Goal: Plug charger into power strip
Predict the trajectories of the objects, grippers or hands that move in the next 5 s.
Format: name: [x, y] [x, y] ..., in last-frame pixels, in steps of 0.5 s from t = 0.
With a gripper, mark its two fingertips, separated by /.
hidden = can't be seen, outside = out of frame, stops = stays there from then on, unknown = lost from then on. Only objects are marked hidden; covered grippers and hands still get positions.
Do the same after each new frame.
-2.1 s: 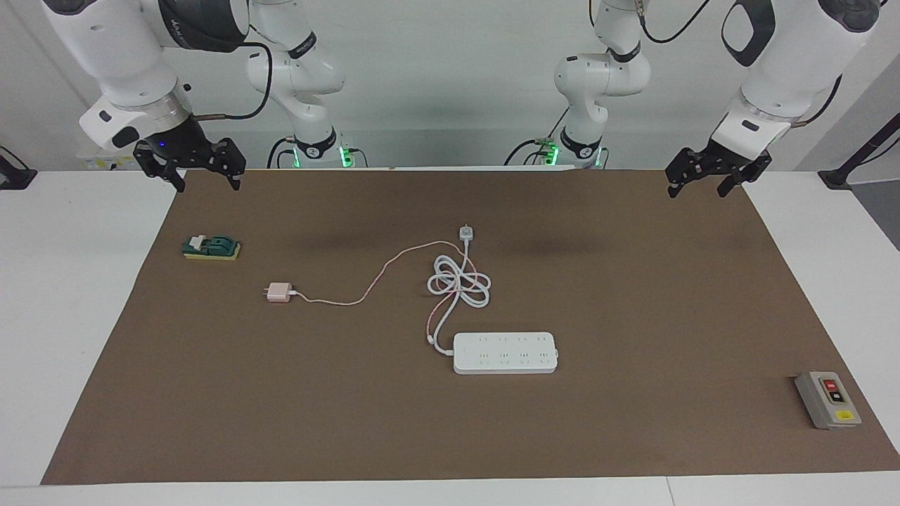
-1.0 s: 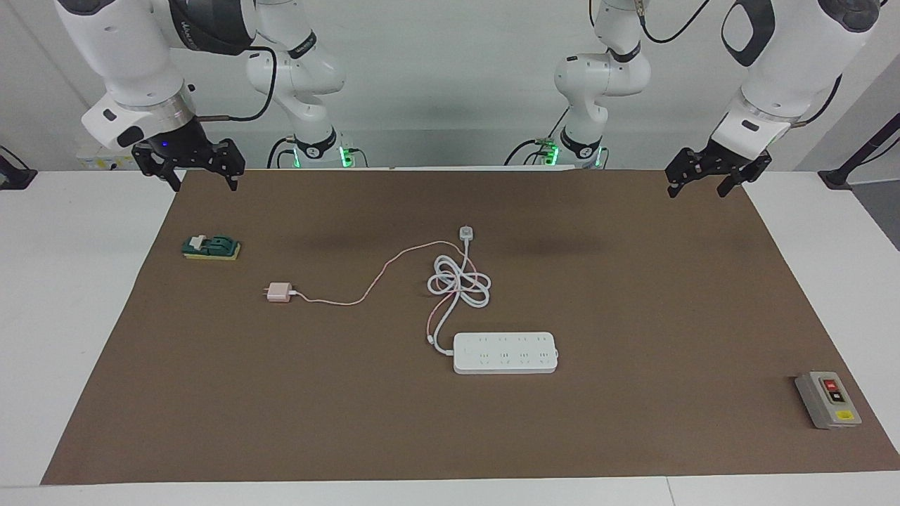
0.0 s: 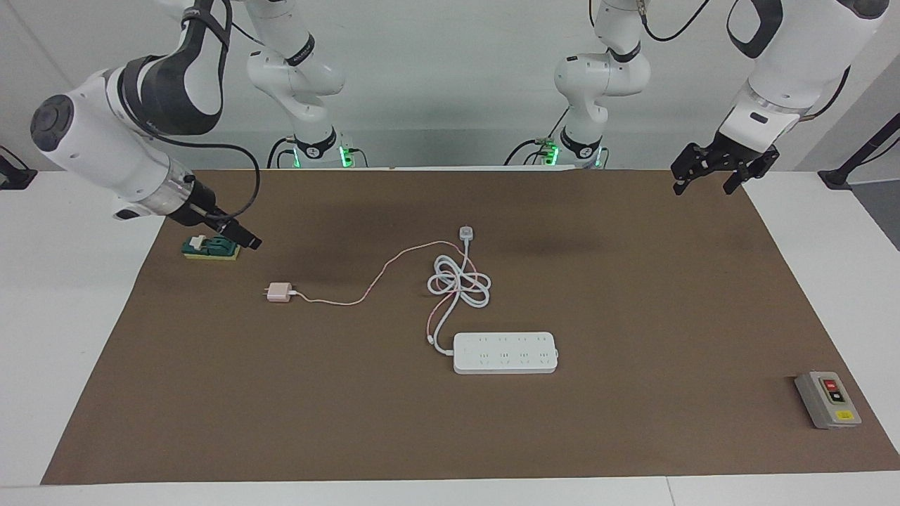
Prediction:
pink charger with cable: [278, 292] [278, 292] [278, 292] [278, 292] [278, 292] [278, 292] [280, 289] [286, 290] [322, 291] [403, 269] [480, 248]
robot's left gripper: [681, 190]/[727, 189] [676, 188]/[721, 189] [644, 188]/[682, 197] [620, 187]/[639, 211] [607, 218]/[607, 247] [588, 233]/[580, 262] [578, 235]/[567, 262] [576, 245]/[563, 269] [577, 256]/[565, 279] [571, 257]/[560, 281] [541, 258]/[530, 282]
robot's right gripper: [231, 225]/[257, 245] [256, 251]/[263, 284] [271, 274]/[269, 309] [278, 271]/[277, 304] [279, 272]/[277, 304] [281, 274]/[279, 306] [284, 283]/[284, 299] [289, 285]/[289, 301] [330, 285]/[330, 303] [408, 264]/[410, 284] [481, 242]/[488, 260]

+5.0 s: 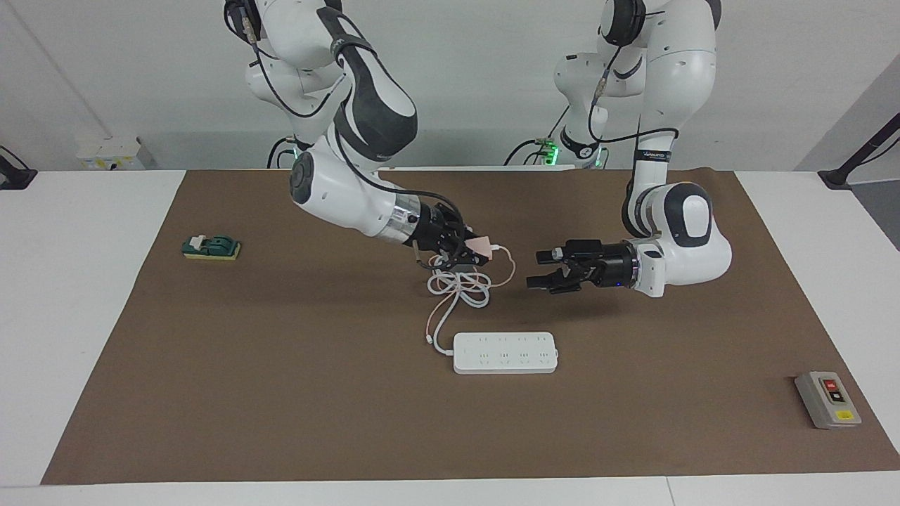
pink charger with cable: [478, 247] [501, 253] [506, 263] [504, 265] [502, 266] [502, 266] [502, 266] [502, 266] [503, 266] [508, 266] [528, 264]
robot's left gripper: [541, 259]/[530, 282] [543, 259]/[532, 282] [543, 257]/[533, 282] [537, 258]/[528, 283] [527, 250]/[522, 277] [512, 255]/[511, 282] [512, 257]/[512, 282] [507, 270]/[507, 279] [507, 270]/[507, 279] [509, 270]/[510, 279] [527, 270]/[529, 280]
robot's right gripper: [478, 242]/[484, 261] [500, 249]/[505, 268] [506, 258]/[511, 277] [502, 261]/[507, 280] [501, 261]/[505, 281] [502, 260]/[506, 280] [503, 260]/[507, 279] [503, 260]/[507, 279] [503, 253]/[510, 281] [494, 252]/[502, 290] [447, 266]/[449, 308]

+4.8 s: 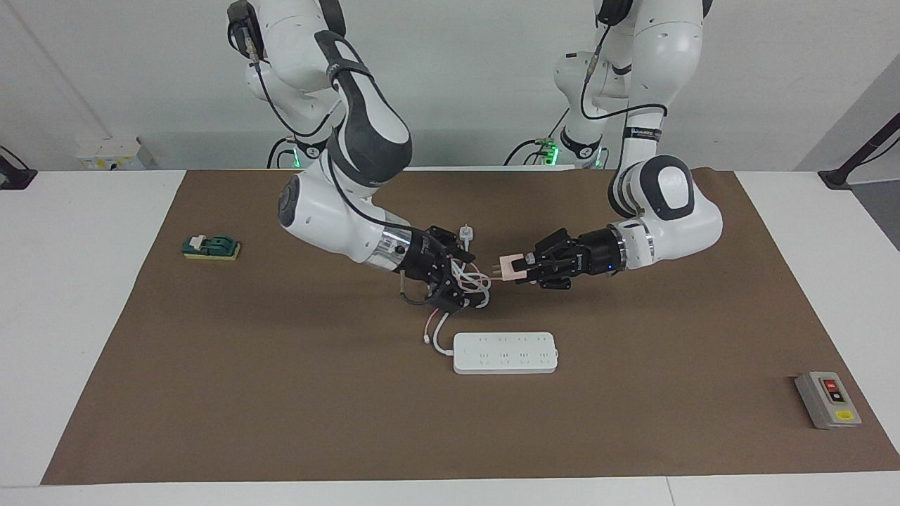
pink charger with cable: [513, 267] [555, 257] [595, 246] [617, 241] [634, 243] [640, 235] [651, 245] [631, 273] [602, 299] [566, 321] [548, 332]
robot's left gripper: [517, 268]/[518, 278] [557, 267]/[562, 277] [593, 248]/[603, 254] [616, 243]/[627, 246] [632, 246]/[644, 248] [638, 238]/[651, 238] [651, 252]/[664, 250] [634, 282]/[642, 275] [612, 307]/[611, 295] [580, 331]/[576, 319] [557, 339]/[553, 327]
robot's right gripper: [470, 262]/[475, 302] [400, 267]/[402, 307] [305, 253]/[329, 277] [227, 251]/[273, 256] [191, 208]/[242, 209] [194, 180]/[244, 182] [192, 178]/[242, 181] [189, 178]/[239, 181] stops

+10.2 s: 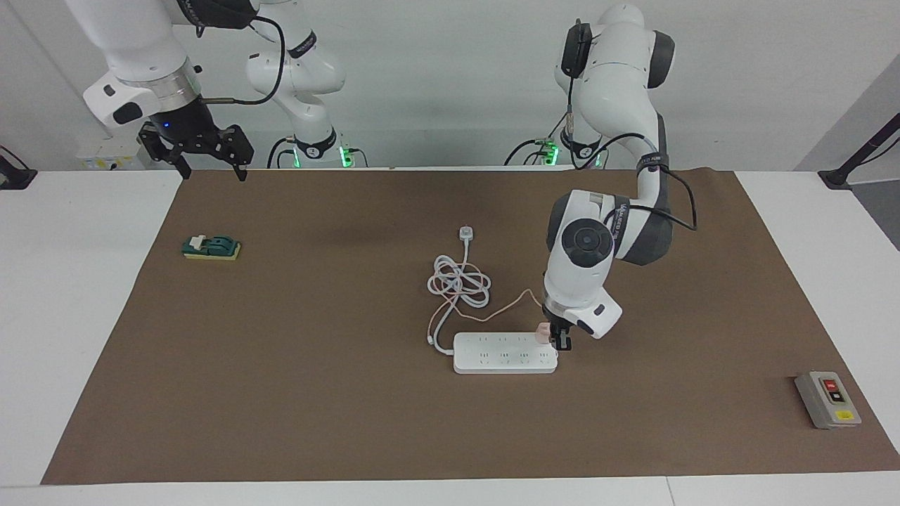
robot's left gripper: [555, 339]/[553, 328] [557, 341]/[555, 328] [557, 341]/[556, 329] [556, 341]/[554, 329] [553, 341]/[552, 329] [554, 341]/[553, 329] [554, 341]/[553, 329] [551, 342]/[550, 330] [551, 342]/[551, 330] [570, 344]/[568, 311] [600, 315]/[608, 277]

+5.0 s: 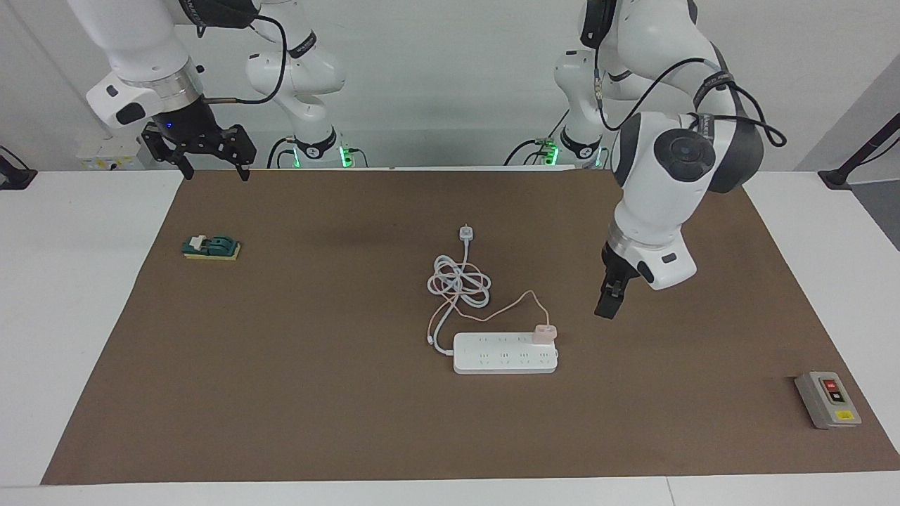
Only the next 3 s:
robot's left gripper: [603, 312]/[613, 274] [692, 247]/[719, 219] [699, 186]/[735, 171] [703, 158]/[742, 150] [703, 166]/[743, 159] [693, 181]/[735, 177] [691, 190]/[732, 185]

